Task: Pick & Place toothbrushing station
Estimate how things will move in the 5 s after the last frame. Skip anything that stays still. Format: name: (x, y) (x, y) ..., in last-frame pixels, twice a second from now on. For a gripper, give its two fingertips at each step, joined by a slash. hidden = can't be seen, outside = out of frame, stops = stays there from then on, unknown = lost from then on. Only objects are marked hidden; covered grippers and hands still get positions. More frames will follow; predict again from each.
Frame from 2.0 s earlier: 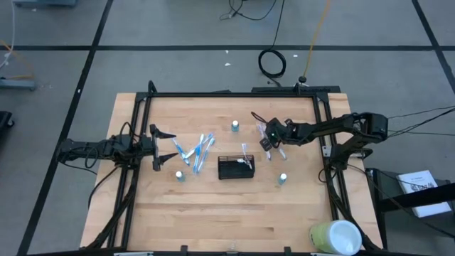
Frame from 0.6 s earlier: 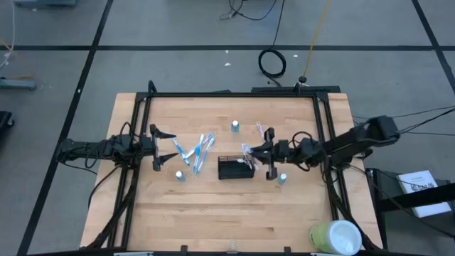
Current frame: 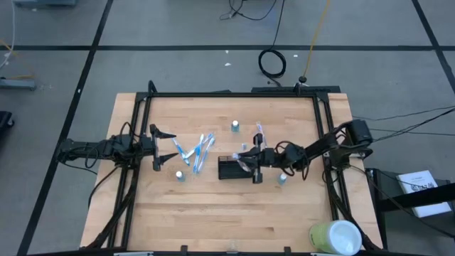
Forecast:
right gripper: (236, 154)/(236, 158) (233, 158)/(233, 161) (233, 161)/(233, 164) (232, 159)/(232, 167) (232, 159)/(233, 167) (228, 158)/(229, 165) (230, 158)/(230, 166) (229, 159)/(230, 165) (229, 162)/(229, 166) (234, 162)/(234, 165) (243, 159)/(242, 161)

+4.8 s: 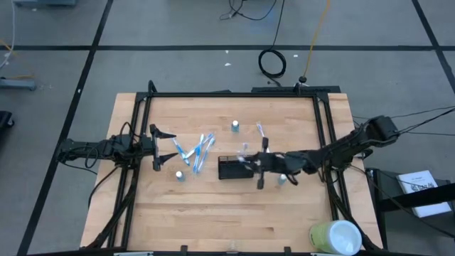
wrapped purple toothbrush: (264, 141) (264, 141) (264, 141) (264, 141) (264, 141) (264, 141) (264, 141) (265, 141) (269, 140) (264, 145) (249, 153)
right gripper: (242, 158)/(242, 161) (243, 160)/(242, 162) (243, 161)/(242, 164) (242, 159)/(241, 167) (247, 147)/(244, 159) (261, 129)/(255, 138) (264, 130)/(258, 136) (263, 133)/(259, 136) (260, 129)/(258, 131) (255, 134)/(254, 138) (242, 143)/(242, 147)

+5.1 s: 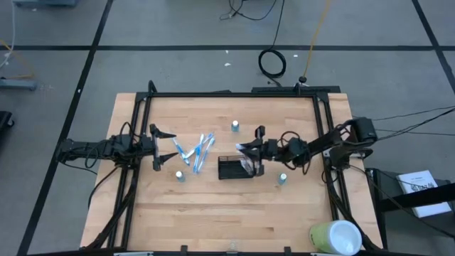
wrapped purple toothbrush: (246, 155) (241, 159) (239, 162) (238, 162) (237, 161) (237, 160) (237, 160) (237, 160) (237, 160) (238, 161) (246, 163)
right gripper: (239, 145)/(239, 149) (233, 150)/(233, 153) (231, 155)/(231, 158) (229, 156)/(229, 162) (231, 154)/(232, 162) (232, 152)/(233, 161) (230, 153)/(231, 161) (230, 156)/(231, 163) (230, 158)/(230, 161) (228, 155)/(229, 159) (236, 156)/(236, 159)

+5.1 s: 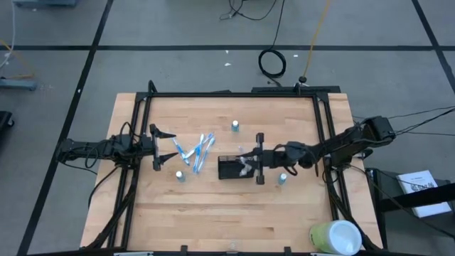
right gripper: (237, 156)/(237, 159) (245, 157)/(245, 161) (245, 156)/(245, 163) (242, 157)/(242, 166) (243, 156)/(242, 166) (250, 143)/(249, 155) (277, 134)/(276, 147) (280, 144)/(280, 156) (287, 143)/(287, 154) (289, 144)/(289, 155) (288, 148)/(289, 159)

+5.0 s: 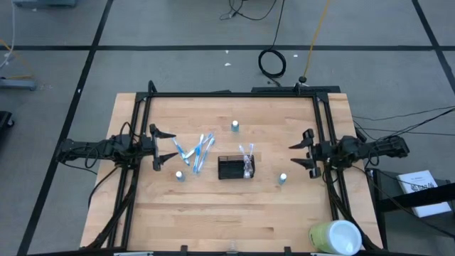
right gripper: (288, 148)/(289, 159) (294, 143)/(298, 153) (293, 144)/(297, 154) (287, 169)/(288, 178) (293, 183)/(293, 190) (288, 183)/(288, 190) (287, 178)/(287, 186) (285, 172)/(286, 181) (282, 172)/(283, 180) (281, 173)/(281, 181) (280, 175)/(280, 182)

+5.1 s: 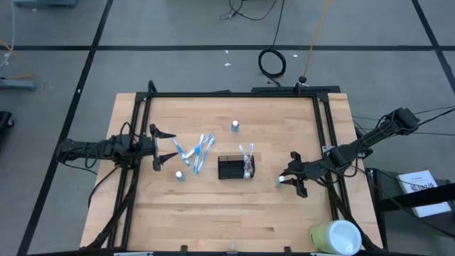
small blue mouthwash bottle: (280, 181) (279, 181) (268, 181) (253, 172) (243, 169) (235, 167) (233, 163) (231, 159) stops
left gripper: (176, 136)/(178, 153) (176, 136)/(178, 153) (176, 136)/(178, 153) (176, 136)/(178, 153) (176, 135)/(177, 152) (177, 132)/(177, 148) (197, 138)/(197, 156) (216, 145)/(217, 163) (227, 148)/(227, 165) (234, 150)/(233, 164) (232, 153)/(231, 162)
right gripper: (279, 175)/(280, 182) (279, 175)/(280, 182) (272, 174)/(274, 181) (257, 166)/(259, 174) (246, 163)/(249, 171) (239, 161)/(241, 168) (236, 156)/(238, 164) (233, 152)/(235, 159) (233, 152)/(234, 159) (234, 153)/(235, 160) (237, 152)/(239, 162)

